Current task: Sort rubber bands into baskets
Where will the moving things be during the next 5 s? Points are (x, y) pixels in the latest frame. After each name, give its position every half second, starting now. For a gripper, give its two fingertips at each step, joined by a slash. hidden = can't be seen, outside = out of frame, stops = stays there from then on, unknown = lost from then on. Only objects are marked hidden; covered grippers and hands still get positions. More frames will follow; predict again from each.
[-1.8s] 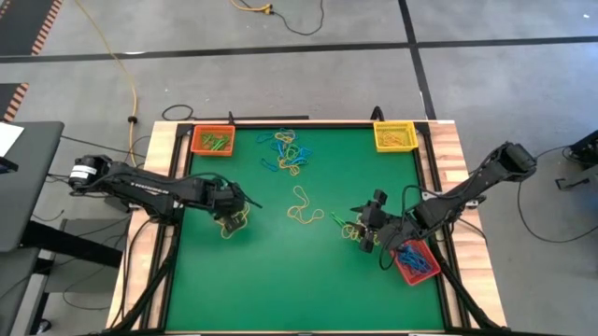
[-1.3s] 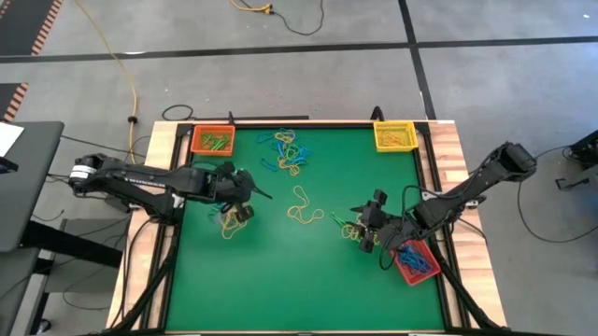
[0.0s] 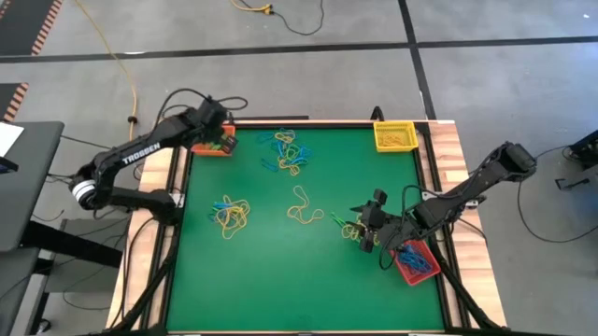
green rubber band: (222, 206) (222, 206) (222, 206) (222, 206) hidden hidden hidden hidden hidden (241, 199) (249, 205)
blue rubber band: (221, 205) (221, 205) (221, 205) (221, 205) hidden hidden hidden hidden hidden (243, 199) (258, 206)
robot's left gripper: (220, 130)/(220, 130) (210, 136)/(210, 136) (209, 137)/(214, 140) (215, 145)/(221, 150) (214, 181)/(218, 188) (216, 198)/(218, 205) (215, 202)/(217, 210) (212, 205)/(213, 213) (217, 206)/(217, 206) (237, 202)/(237, 202) (246, 197)/(247, 205)

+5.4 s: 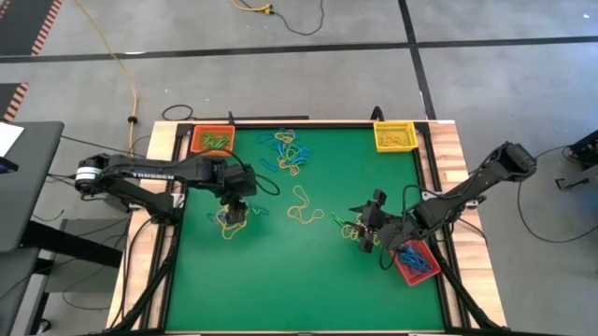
robot's left gripper: (246, 196)/(247, 208) (254, 201)/(255, 211) (254, 205)/(254, 214) (258, 204)/(258, 212) (257, 205)/(257, 212) (257, 209)/(257, 209) (259, 205)/(259, 205) (256, 181)/(256, 181) (234, 150)/(234, 150) (211, 137)/(211, 137) (205, 139)/(208, 143)

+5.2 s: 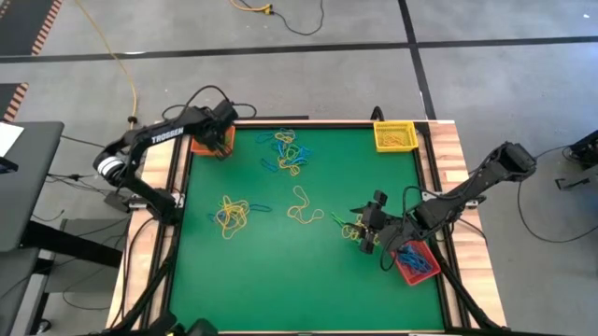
green rubber band: (217, 215) (217, 215) (217, 215) (217, 215) (217, 215) (218, 214) (224, 202) (224, 182) (218, 160) (213, 143) (213, 144)
robot's left gripper: (208, 138)/(213, 143) (224, 162)/(227, 168) (215, 201)/(217, 207) (222, 203)/(224, 207) (216, 205)/(219, 208) (223, 204)/(223, 205) (236, 191)/(236, 191) (245, 166)/(245, 166) (233, 143)/(233, 143) (213, 131)/(213, 131) (205, 139)/(205, 139)
robot's right gripper: (346, 223)/(350, 210) (342, 224)/(346, 212) (338, 226)/(341, 214) stops

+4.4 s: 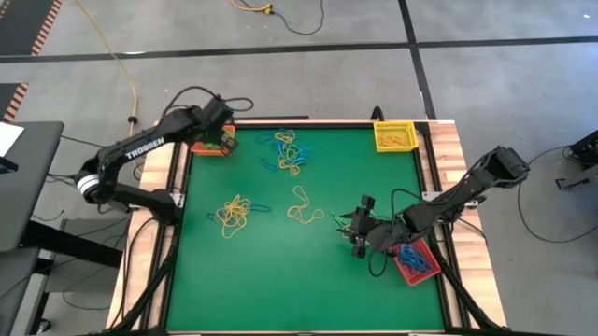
robot's left gripper: (217, 132)/(217, 132) (206, 139)/(206, 139) (205, 135)/(209, 139) (215, 136)/(221, 142) (254, 149)/(258, 157) (281, 180)/(283, 190) (284, 195)/(286, 205) (287, 200)/(289, 210) (280, 200)/(282, 210) (279, 203)/(280, 213) (279, 205)/(280, 215)
robot's right gripper: (337, 228)/(340, 216) (337, 229)/(340, 216) (337, 229)/(340, 216) (337, 229)/(340, 216) (337, 228)/(340, 215) (337, 228)/(339, 215) (333, 219)/(337, 206) (324, 198)/(328, 186) (325, 173)/(330, 163) (330, 202)/(333, 191) (337, 216)/(340, 206)

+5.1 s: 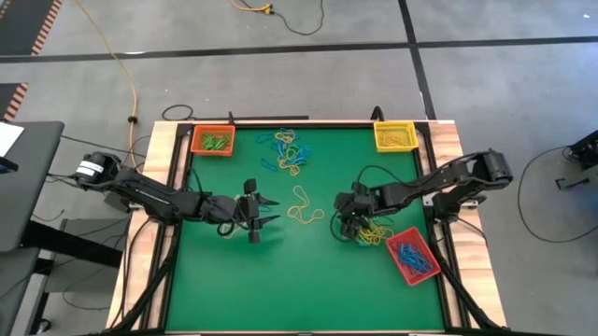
green rubber band: (338, 220) hidden hidden hidden hidden hidden hidden (344, 177) (314, 198) (302, 206) (297, 209)
robot's left gripper: (279, 205)/(280, 215) (280, 207)/(281, 217) (280, 207)/(281, 217) (280, 207)/(281, 217) (280, 208)/(281, 218) (280, 208)/(281, 218) (280, 208)/(281, 218) (280, 208)/(281, 218) (284, 206)/(285, 217) (292, 206)/(293, 217) (296, 214)/(295, 224)
robot's right gripper: (338, 217)/(340, 208) (336, 222)/(339, 211) (334, 221)/(336, 212) (328, 223)/(331, 212) (329, 221)/(330, 216) (331, 208)/(331, 208) (340, 174)/(340, 174) (347, 173)/(347, 173) (317, 199)/(317, 198) (300, 204)/(300, 204) (298, 205)/(298, 204)

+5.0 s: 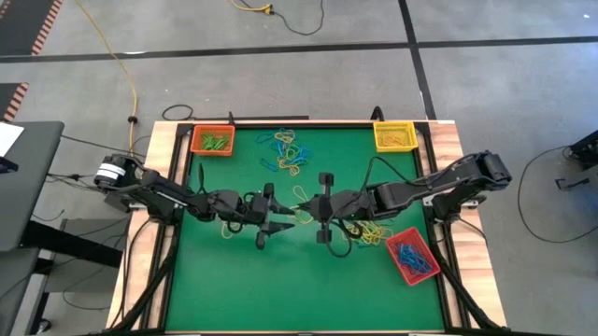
green rubber band: (297, 209) (298, 210) (299, 211) (282, 192) (251, 156) hidden hidden hidden hidden (216, 142) (216, 142)
robot's left gripper: (296, 214)/(295, 224) (302, 212)/(301, 223) (306, 218)/(306, 218) (286, 199)/(286, 199) (252, 156)/(252, 156) (224, 143)/(224, 143) (214, 142)/(218, 144) (218, 138)/(226, 142) (248, 157)/(253, 164) (276, 185)/(279, 195) (283, 205)/(285, 215)
robot's right gripper: (298, 205)/(298, 204) (297, 205)/(298, 204) (301, 207)/(301, 205) (311, 205)/(311, 198) (313, 207)/(316, 194) (319, 217)/(321, 205) (321, 221)/(322, 209) (322, 221)/(324, 209) (332, 222)/(333, 211) (354, 247)/(354, 235) (359, 253)/(360, 242)

